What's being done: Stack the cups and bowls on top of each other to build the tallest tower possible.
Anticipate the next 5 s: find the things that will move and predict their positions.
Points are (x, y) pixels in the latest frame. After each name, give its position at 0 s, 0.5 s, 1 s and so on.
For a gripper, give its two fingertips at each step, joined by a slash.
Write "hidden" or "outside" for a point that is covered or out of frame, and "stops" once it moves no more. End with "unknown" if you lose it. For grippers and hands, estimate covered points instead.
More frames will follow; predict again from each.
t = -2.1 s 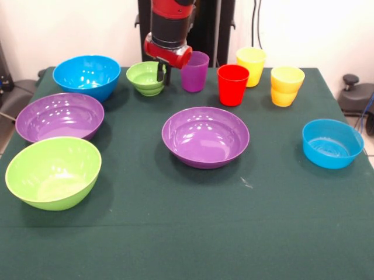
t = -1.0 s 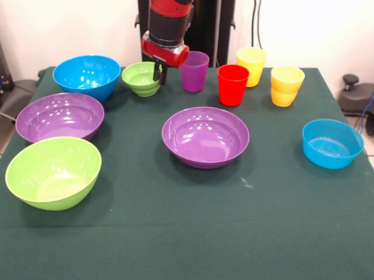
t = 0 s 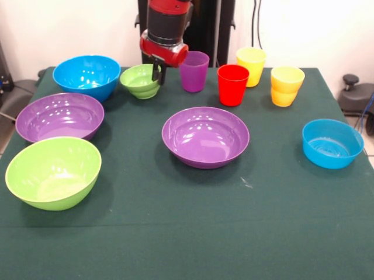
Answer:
small green bowl: (141, 81) (143, 77) (142, 73) (141, 69) (143, 75) (155, 89) (173, 98) (182, 106) (184, 112) (182, 115) (182, 118)
gripper: (159, 83)/(159, 83) (163, 75)/(163, 75) (164, 71)/(164, 71) (164, 67)/(164, 67) (167, 71)/(167, 71) (179, 84)/(179, 84) (202, 93)/(202, 93) (212, 102)/(212, 102) (212, 112)/(212, 112) (208, 117)/(208, 117) (208, 119)/(208, 119)

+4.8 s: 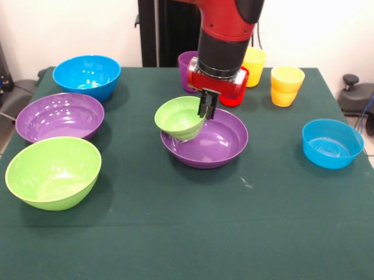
small green bowl: (181, 117) (183, 119) (184, 120) (186, 121) (188, 123) (189, 125) (196, 124) (207, 124) (217, 125) (215, 129) (210, 134)
gripper: (207, 118)/(207, 118) (209, 120)/(209, 120) (211, 122)/(211, 122) (213, 122)/(213, 122) (214, 122)/(214, 122) (215, 124)/(215, 124) (220, 124)/(220, 124) (236, 123)/(236, 123) (244, 123)/(244, 123) (243, 126)/(243, 126) (238, 134)/(238, 134)

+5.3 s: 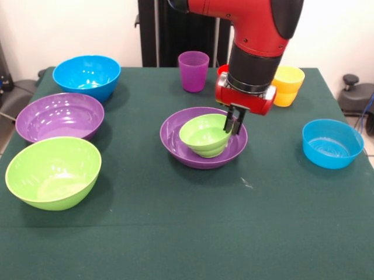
small green bowl: (206, 135) (202, 134) (200, 135) (200, 136) (203, 138) (210, 141) stops
gripper: (232, 134)/(232, 134) (228, 133)/(228, 133) (227, 134)/(227, 134) (227, 135)/(227, 135) (235, 137)/(218, 132) (236, 137)/(216, 131) (236, 137)/(216, 130) (236, 137)/(216, 130) (237, 129)/(218, 122) (242, 120)/(221, 113) (250, 106)/(228, 99)

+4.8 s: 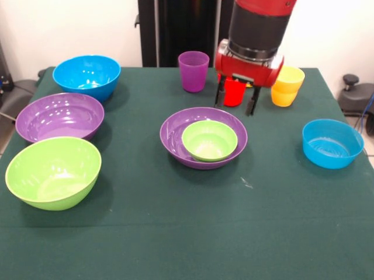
gripper: (247, 113)/(225, 106) (269, 90)/(245, 83) (289, 81)/(264, 74) (291, 81)/(267, 74) (285, 80)/(261, 73) (279, 72)/(257, 65) (264, 81)/(243, 73) (254, 82)/(234, 74) (251, 82)/(231, 74) (243, 84)/(224, 76) (243, 84)/(224, 76)

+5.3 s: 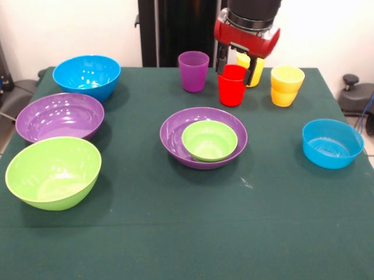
gripper: (243, 84)/(224, 76) (244, 84)/(225, 76) (245, 84)/(226, 75) (251, 92)/(231, 83) (257, 100)/(239, 92) (268, 92)/(251, 83) (270, 89)/(253, 81) (266, 86)/(249, 77) (263, 83)/(247, 75) (262, 83)/(246, 74) (251, 81)/(236, 72)

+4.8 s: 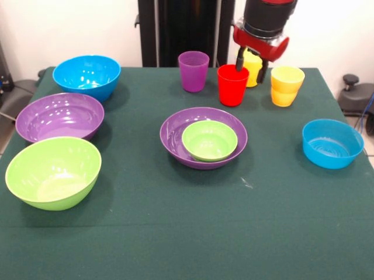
gripper: (258, 82)/(242, 73) (245, 83)/(231, 74) (242, 85)/(228, 76) (243, 85)/(229, 77) (248, 89)/(233, 80) (252, 91)/(237, 83) (251, 93)/(237, 85) (250, 93)/(236, 85) (250, 93)/(236, 85) (251, 92)/(237, 84) (255, 90)/(241, 83)

